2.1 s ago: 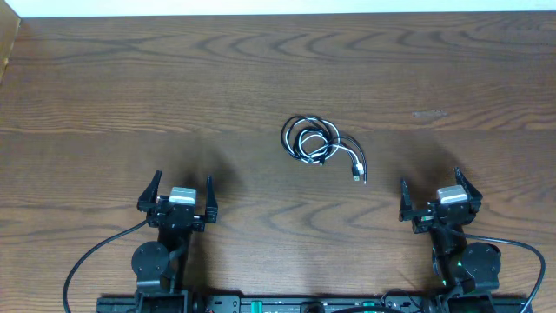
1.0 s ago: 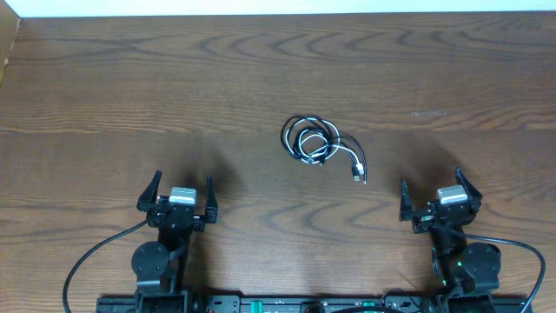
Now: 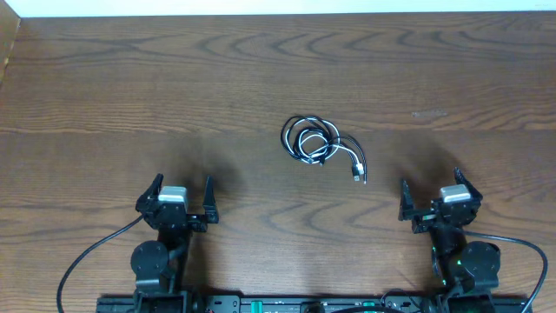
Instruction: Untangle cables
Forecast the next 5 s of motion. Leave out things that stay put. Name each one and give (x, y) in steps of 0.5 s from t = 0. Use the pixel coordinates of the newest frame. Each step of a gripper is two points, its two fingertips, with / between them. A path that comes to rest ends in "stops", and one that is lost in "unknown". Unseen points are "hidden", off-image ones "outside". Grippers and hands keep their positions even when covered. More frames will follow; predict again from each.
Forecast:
black cable: (317, 142) (317, 142) (317, 142) (317, 142) (317, 142) (317, 142) (317, 142) (325, 148) (334, 160) (342, 159) (347, 156)
white cable: (318, 143) (318, 143) (318, 143) (318, 143) (318, 143) (318, 143) (318, 143) (323, 150) (333, 163) (339, 162) (345, 158)
robot's left gripper: (162, 176)/(208, 179) (167, 175)/(211, 176) (173, 174)/(216, 170) (178, 160)/(219, 151) (197, 115)/(238, 109) (243, 117)/(281, 124) (276, 126)/(311, 134) (293, 144)/(295, 145) (316, 144)/(317, 144) (333, 146)/(334, 147) (340, 144)/(341, 144)
robot's right gripper: (403, 180)/(451, 172) (403, 177)/(450, 169) (394, 176)/(439, 168) (387, 171)/(428, 162) (381, 166)/(422, 156) (381, 166)/(422, 156) (381, 166)/(422, 156) (381, 166)/(422, 157) (373, 152)/(411, 142) (354, 149)/(384, 140) (354, 149)/(354, 149)

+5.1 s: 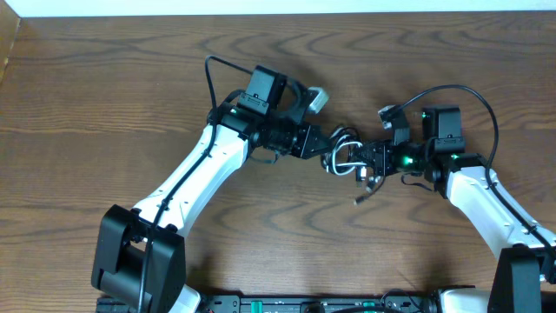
black cable: (348, 156) (339, 155) (329, 153) (321, 162) (321, 172) (336, 170) (329, 177) (342, 173) (352, 166) (357, 164) (347, 167)
white cable: (346, 157) (338, 156) (328, 161) (317, 175) (318, 182) (334, 180) (329, 183) (328, 177) (318, 156) (316, 148) (320, 149)
robot's left gripper: (331, 146)/(332, 146) (295, 156)/(315, 161) (299, 154)/(322, 160) (317, 158)/(319, 158) (322, 156)/(323, 156) (332, 157)/(332, 158) (331, 156)/(331, 156) (311, 164)/(311, 164) (302, 155)/(303, 156) (290, 139)/(291, 139) (288, 131)/(289, 131)
robot's right gripper: (357, 151)/(357, 151) (356, 155)/(356, 155) (345, 154)/(345, 154) (359, 163)/(359, 163) (371, 155)/(395, 163) (341, 147)/(353, 143) (340, 154)/(341, 151) (368, 160)/(368, 160) (411, 179)/(411, 179) (427, 187)/(429, 189) (402, 166)/(426, 177)

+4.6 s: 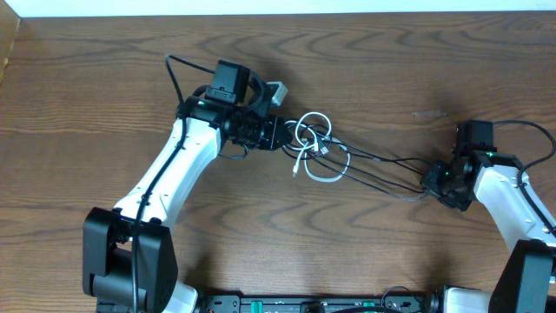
black cable: (358, 164) (344, 168) (330, 171) (327, 178) (323, 185) (320, 187) (322, 185) (324, 186) (325, 186) (323, 184) (322, 181)
white cable: (316, 147) (321, 150) (325, 153) (330, 159) (335, 164) (343, 165) (343, 159) (338, 159) (337, 161) (335, 161) (332, 160)
robot's left gripper: (287, 136)/(288, 137) (291, 131)/(292, 131) (319, 140)/(320, 141) (339, 155)/(339, 156) (340, 155)/(340, 156) (307, 154)/(309, 155) (312, 154)/(313, 154) (318, 155)/(318, 156) (335, 160)/(335, 161) (336, 158)/(336, 159) (321, 150)/(322, 150)
robot's right gripper: (428, 188)/(437, 194) (388, 164)/(412, 173) (359, 160)/(375, 155) (342, 146)/(356, 135) (334, 152)/(337, 151) (411, 176)/(411, 176) (375, 159)/(404, 163) (348, 155)/(368, 151) (340, 153)/(348, 146) (334, 158)/(336, 154) (337, 161)/(337, 161)

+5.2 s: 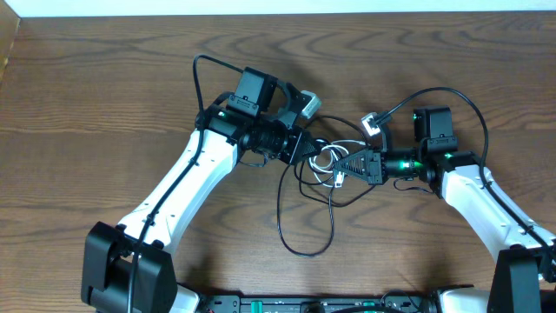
black cable: (321, 183) (318, 181) (322, 183) (321, 183) (321, 183) (322, 183) (321, 180) (324, 185) (326, 188) (334, 192) (342, 197)
white cable: (332, 160) (325, 159) (325, 163) (325, 163) (325, 164) (327, 165) (330, 165) (331, 166) (330, 167) (338, 169) (347, 172)
robot's left gripper: (317, 149)/(318, 149) (317, 148)/(318, 148) (329, 155)/(330, 155) (326, 157)/(327, 158) (330, 160)/(331, 160) (326, 157)/(327, 158) (305, 149)/(312, 153) (308, 152)/(316, 156) (315, 157)/(318, 159) (310, 155)/(312, 156) (298, 151)/(299, 151)
robot's right gripper: (338, 165)/(338, 165) (334, 158)/(341, 153) (335, 150)/(339, 146) (334, 151)/(340, 144) (332, 154)/(338, 144) (335, 152)/(335, 152) (347, 157)/(347, 157) (346, 160)/(346, 160) (341, 162)/(341, 162) (344, 165)/(344, 165) (381, 175)/(381, 175)

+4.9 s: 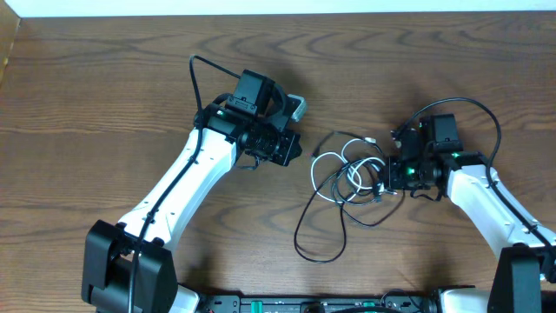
black cable: (344, 197) (332, 200) (330, 201) (330, 201) (330, 201) (330, 201) (330, 201) (329, 200) (326, 196) (325, 195) (334, 194)
white cable: (349, 171) (338, 173) stops
robot's left gripper: (298, 151)/(300, 152) (301, 154)/(313, 159) (307, 166)/(318, 170) (312, 176)/(323, 179) (311, 171)/(322, 175) (316, 178)/(327, 183) (314, 178)/(325, 183) (318, 180)/(319, 181) (325, 160)/(327, 160) (331, 164)/(333, 164) (334, 161)/(335, 162)
robot's right gripper: (380, 175)/(381, 175) (353, 174)/(353, 174) (347, 178)/(354, 177) (354, 177)/(363, 178) (355, 177)/(364, 178) (355, 177)/(364, 178) (355, 177)/(364, 178) (355, 177)/(364, 178) (354, 172)/(364, 172) (349, 161)/(360, 160) (344, 169)/(350, 169)

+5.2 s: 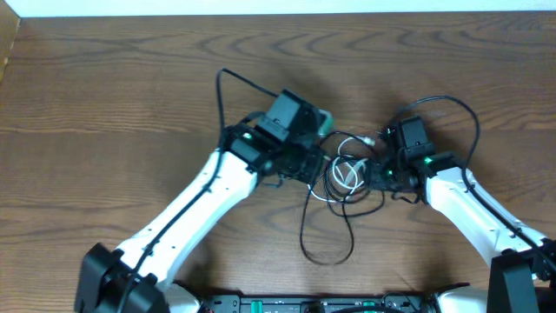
robot's left gripper: (317, 166)/(319, 166) (288, 146)/(294, 147) (294, 153)/(308, 155) (314, 161)/(330, 162) (323, 174)/(338, 176) (332, 184)/(346, 187) (330, 175)/(344, 177) (339, 180)/(345, 181) (326, 176)/(328, 176) (340, 159)/(342, 160) (341, 156)/(342, 156)
robot's right gripper: (366, 176)/(385, 178) (372, 167)/(403, 175) (345, 171)/(367, 172) (356, 176)/(379, 179) (359, 176)/(382, 180) (359, 176)/(382, 180) (359, 178)/(383, 182) (359, 178)/(383, 182) (359, 178)/(383, 182) (349, 164)/(371, 167) (359, 167)/(382, 174)

